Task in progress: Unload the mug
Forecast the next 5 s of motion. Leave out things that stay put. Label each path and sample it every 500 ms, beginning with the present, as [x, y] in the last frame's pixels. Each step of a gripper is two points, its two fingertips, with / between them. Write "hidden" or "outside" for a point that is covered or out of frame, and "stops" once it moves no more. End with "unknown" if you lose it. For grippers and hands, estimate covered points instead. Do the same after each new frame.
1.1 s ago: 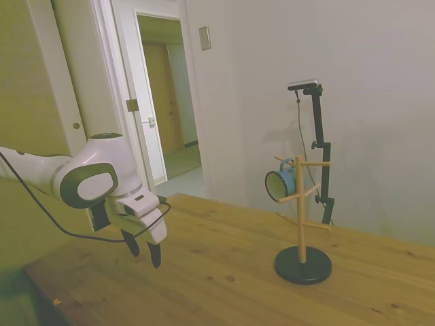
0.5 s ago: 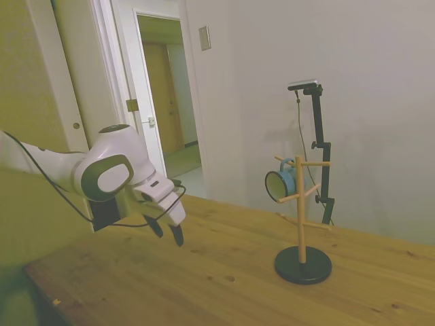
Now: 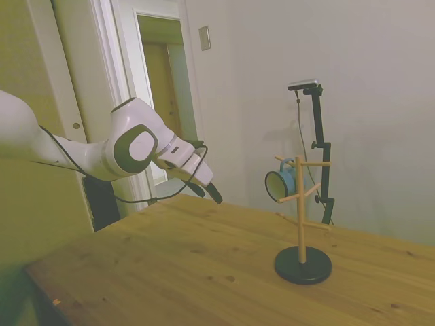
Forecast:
blue enamel mug: [284, 183] [284, 183] [284, 183] [284, 183] [284, 183] [284, 183] [284, 183] [284, 183] [285, 182] [284, 181] [277, 177]
gripper: [217, 201]/[201, 195] [232, 188]/[217, 182] [250, 180]/[235, 174] [263, 179]/[248, 172] [270, 181]/[256, 174] [282, 184]/[267, 176] [286, 186]/[271, 177] [284, 185]/[273, 179] [279, 184]/[274, 182] [275, 182]/[275, 182] [267, 179]/[267, 179]

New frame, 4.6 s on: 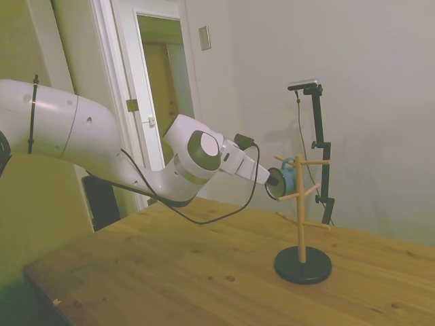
blue enamel mug: [283, 181] [275, 177] [267, 173] [252, 178] [228, 192] [223, 217] [217, 242] [215, 255] [216, 258] [217, 261] [217, 262]
gripper: [275, 182]/[274, 182] [265, 177]/[265, 177] [260, 168]/[260, 168] [254, 162]/[254, 162] [222, 186]/[222, 186] [197, 217]/[197, 217] [202, 243]/[202, 243] [209, 251]/[209, 251] [209, 255]/[209, 255] [209, 256]/[209, 256] [208, 255]/[206, 254]

